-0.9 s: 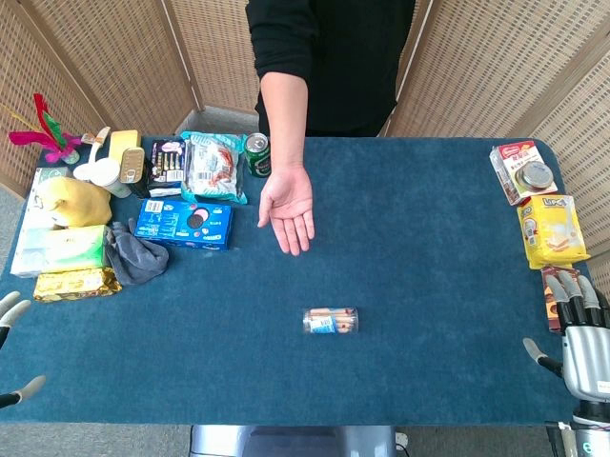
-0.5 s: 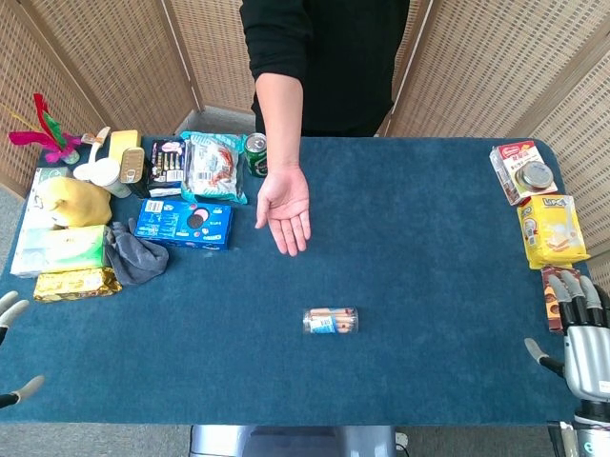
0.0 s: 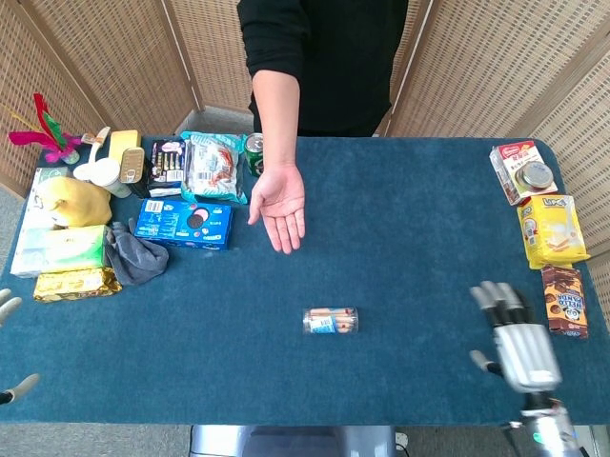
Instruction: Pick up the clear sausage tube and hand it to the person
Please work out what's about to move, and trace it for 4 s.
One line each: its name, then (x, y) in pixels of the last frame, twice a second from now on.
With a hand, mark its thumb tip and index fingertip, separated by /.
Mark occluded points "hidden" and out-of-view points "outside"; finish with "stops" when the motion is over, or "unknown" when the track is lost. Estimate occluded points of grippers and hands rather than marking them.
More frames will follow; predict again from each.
clear sausage tube: (331, 321) (331, 321) (330, 320) (328, 319) (329, 294) (319, 241) (305, 215) (298, 214) (298, 214)
right robot hand: (472, 352)/(472, 288) (388, 354)/(370, 295) (361, 346)/(341, 293) (352, 336)/(338, 299) (351, 309)/(340, 276) (342, 259)/(332, 221) (328, 238)/(318, 181) (346, 246)/(339, 172) (384, 256)/(381, 182)
human hand: (250, 224)/(277, 251) (247, 221)/(279, 249) (244, 220)/(280, 249) (241, 220)/(279, 250) (243, 222)/(283, 251) (251, 225)/(294, 253) (252, 224)/(298, 251) stops

